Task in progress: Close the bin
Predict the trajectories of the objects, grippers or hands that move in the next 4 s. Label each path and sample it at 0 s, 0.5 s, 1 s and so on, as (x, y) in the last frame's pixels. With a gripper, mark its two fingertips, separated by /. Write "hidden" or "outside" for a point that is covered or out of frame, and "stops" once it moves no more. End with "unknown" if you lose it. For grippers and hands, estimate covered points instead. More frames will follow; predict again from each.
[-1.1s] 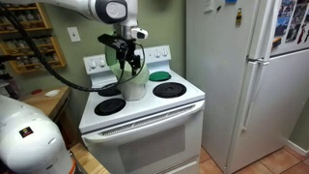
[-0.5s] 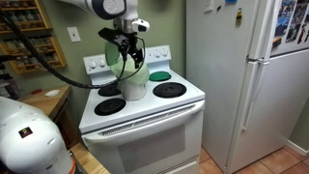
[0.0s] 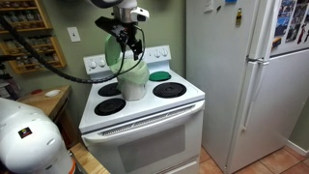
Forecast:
green bin lid: (113, 49) (113, 49) (113, 49) (113, 49) (116, 50) (129, 61) (129, 66) stops
gripper: (136, 60)/(124, 53) (131, 49)/(118, 43) (119, 39)/(105, 31) (116, 37)/(102, 30) (124, 43)/(111, 37) (135, 46)/(122, 43) (138, 46)/(125, 43) (143, 43)/(128, 39) (145, 39)/(129, 34)

